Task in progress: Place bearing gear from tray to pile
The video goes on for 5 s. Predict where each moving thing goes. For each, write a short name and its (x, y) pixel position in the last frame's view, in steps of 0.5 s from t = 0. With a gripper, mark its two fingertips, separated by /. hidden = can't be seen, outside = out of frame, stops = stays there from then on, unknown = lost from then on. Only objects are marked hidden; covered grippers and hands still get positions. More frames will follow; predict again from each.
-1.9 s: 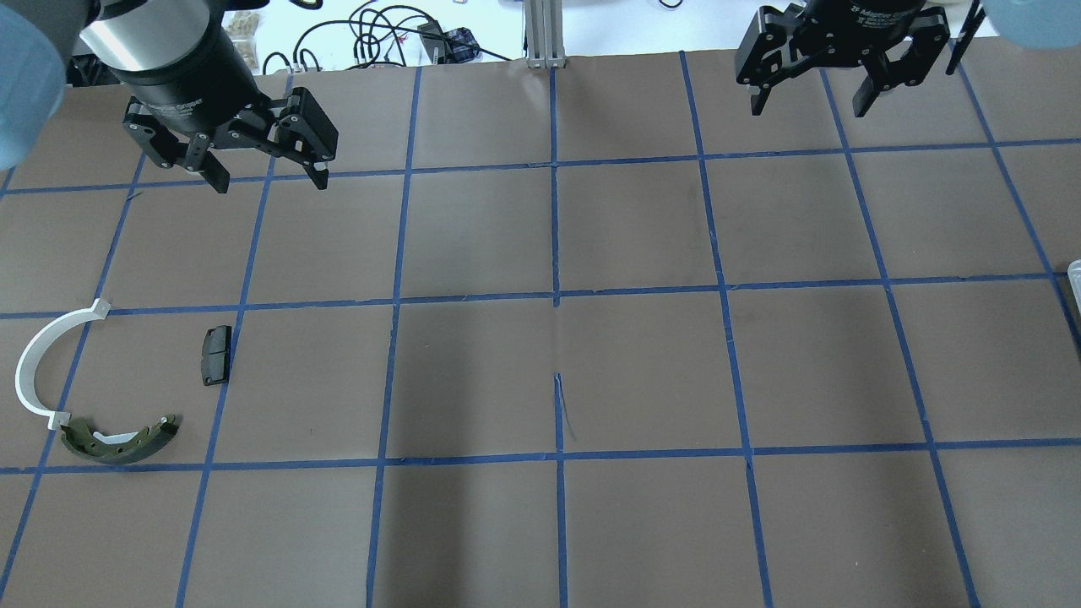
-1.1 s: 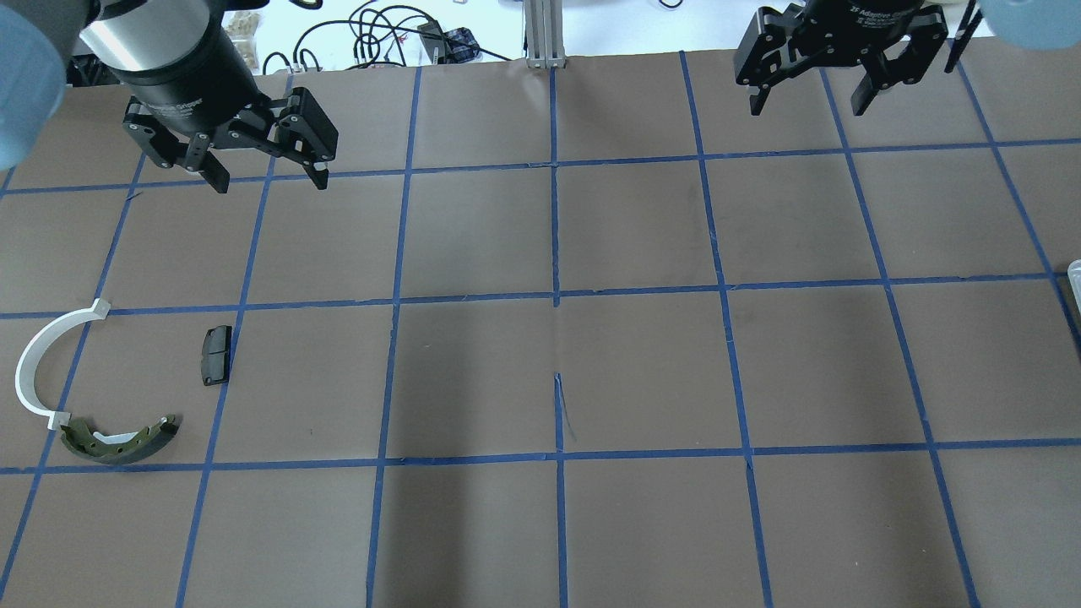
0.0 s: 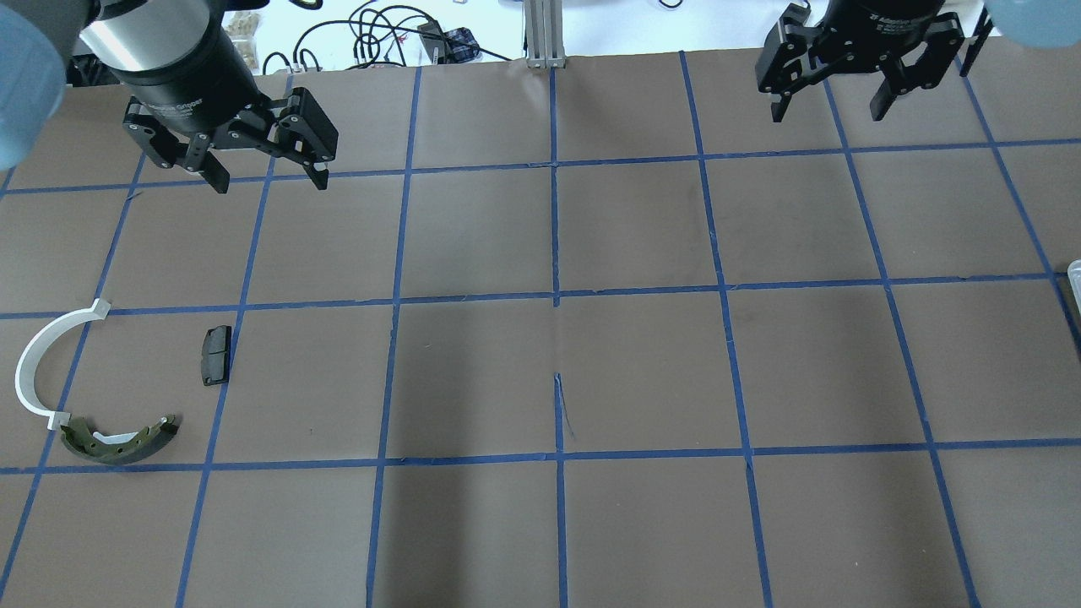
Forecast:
small black bearing gear: hidden hidden hidden hidden hidden hidden hidden hidden hidden (963, 287) (808, 282)
robot's right gripper: (782, 115)/(874, 114) (982, 158)/(1060, 148) outside outside outside outside outside outside outside (967, 290)/(978, 291) (730, 264)/(740, 268)

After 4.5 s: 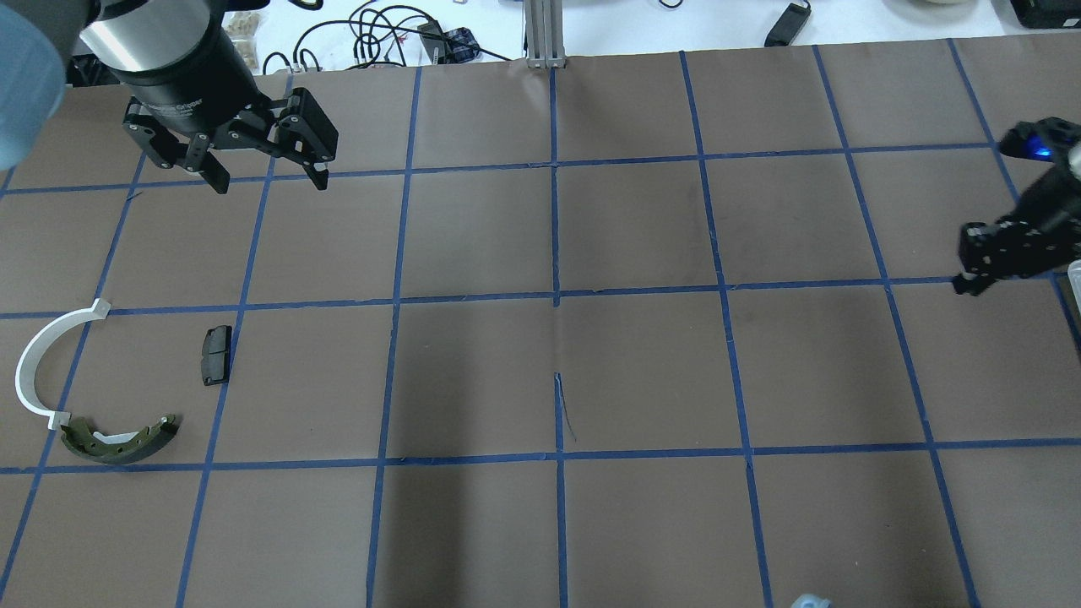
small black bearing gear: (963, 287) (805, 282) (647, 276) (578, 281) (584, 294) (588, 302) stops
robot's left gripper: (236, 191)/(327, 188) (236, 191)/(327, 188) (237, 192)/(327, 189) (239, 199)/(329, 195) (264, 192)/(350, 188) (379, 208)/(456, 202) (522, 251)/(589, 245) (579, 298)/(639, 296) (572, 301)/(630, 298) (560, 318)/(617, 314) (580, 316)/(598, 314)
robot's right gripper: (963, 289)/(973, 290) (726, 263)/(736, 268) (595, 268)/(603, 273) (566, 264)/(590, 281) (639, 221)/(698, 244) (866, 224)/(933, 228) (1067, 283)/outside outside outside outside outside

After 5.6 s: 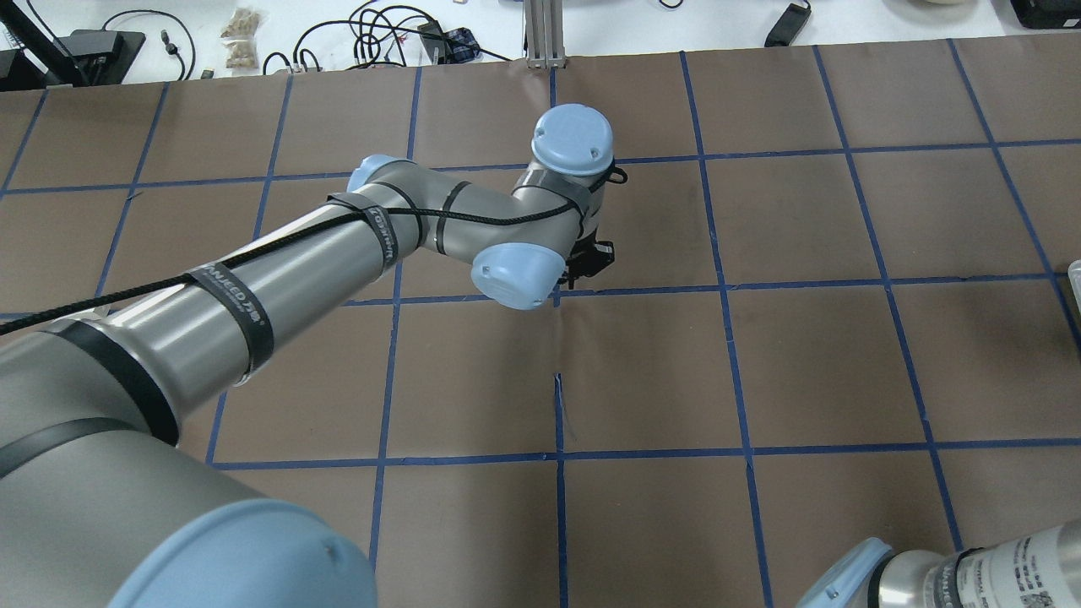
small black bearing gear: hidden (382, 228) (272, 262) (171, 307) (168, 323) hidden hidden hidden hidden hidden hidden
small black bearing gear: hidden (983, 284) (818, 276) (623, 276) (568, 283) (559, 285) stops
robot's left gripper: (555, 289)/(571, 289) (402, 235)/(418, 238) (243, 268)/(259, 271) (156, 314)/(171, 316) (157, 330)/(173, 333) (141, 281)/(181, 291) (291, 238)/(341, 244) (461, 265)/(520, 259) (526, 289)/(585, 283) (534, 283)/(592, 276) (538, 289)/(591, 282)
robot's right gripper: outside (1015, 289)/(1025, 289) (794, 272)/(804, 275) (610, 273)/(618, 279) (562, 286)/(570, 293) (562, 243)/(612, 276) (678, 157)/(746, 177) (793, 75)/(880, 93) (770, 106)/(859, 114) (734, 126)/(819, 129) (734, 127)/(819, 130)

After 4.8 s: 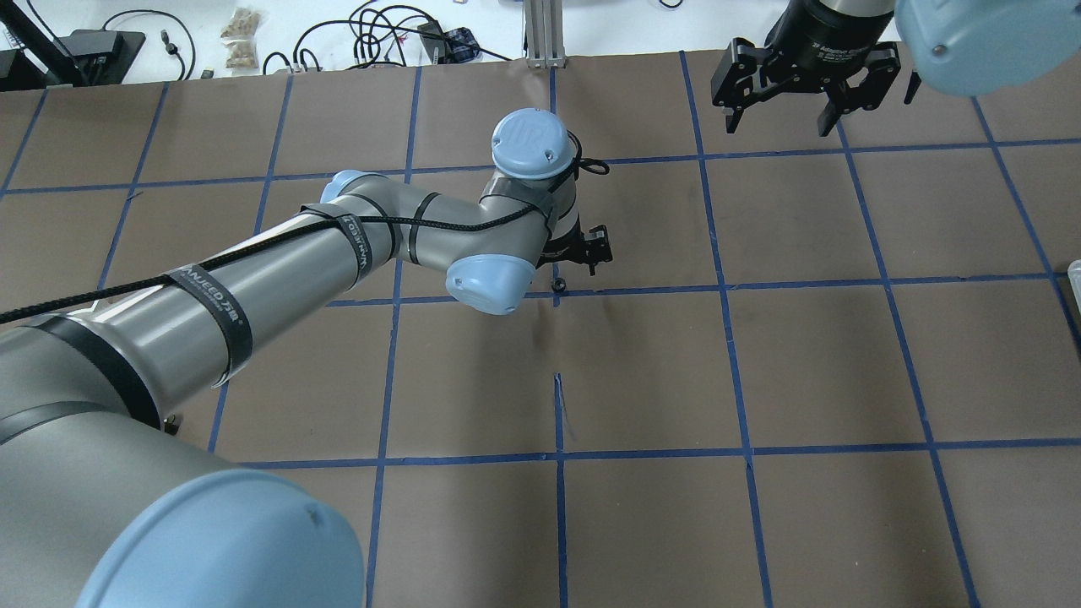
small black bearing gear: (559, 285) (559, 285) (557, 283) (554, 280) (430, 276) (305, 272) (229, 278) (197, 293) (164, 309) (151, 319) (154, 323)
robot's left gripper: (537, 286)/(592, 279) (551, 292)/(577, 288) (553, 293)/(573, 290) (550, 288)/(564, 286) (469, 247)/(484, 245) (312, 250)/(327, 251) (193, 291)/(207, 294) (169, 308)/(182, 311) (146, 317)/(159, 320) (144, 321)/(160, 325) (129, 298)/(172, 307)

